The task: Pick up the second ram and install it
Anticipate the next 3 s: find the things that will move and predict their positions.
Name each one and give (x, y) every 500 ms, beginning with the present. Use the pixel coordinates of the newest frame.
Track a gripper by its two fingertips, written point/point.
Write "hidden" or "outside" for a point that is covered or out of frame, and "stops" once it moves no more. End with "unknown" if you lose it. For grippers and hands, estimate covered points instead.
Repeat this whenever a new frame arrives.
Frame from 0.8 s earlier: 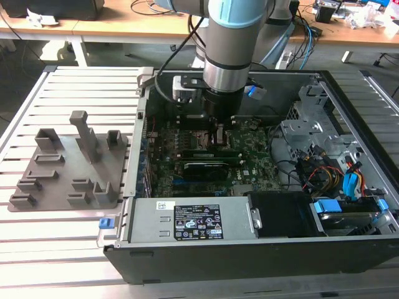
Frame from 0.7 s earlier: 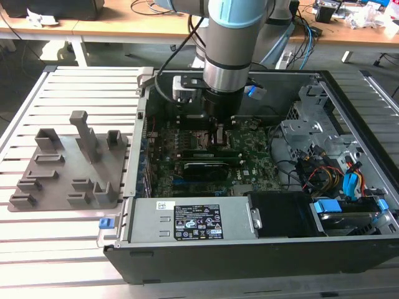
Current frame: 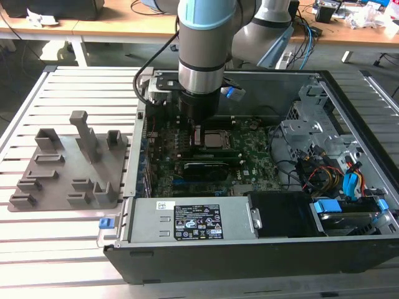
gripper: (185, 156)/(185, 157) (185, 156)/(185, 156) (185, 152)/(185, 153) (190, 152)/(190, 152) (193, 146)/(193, 147) (194, 142)/(194, 142) (194, 142)/(194, 142)

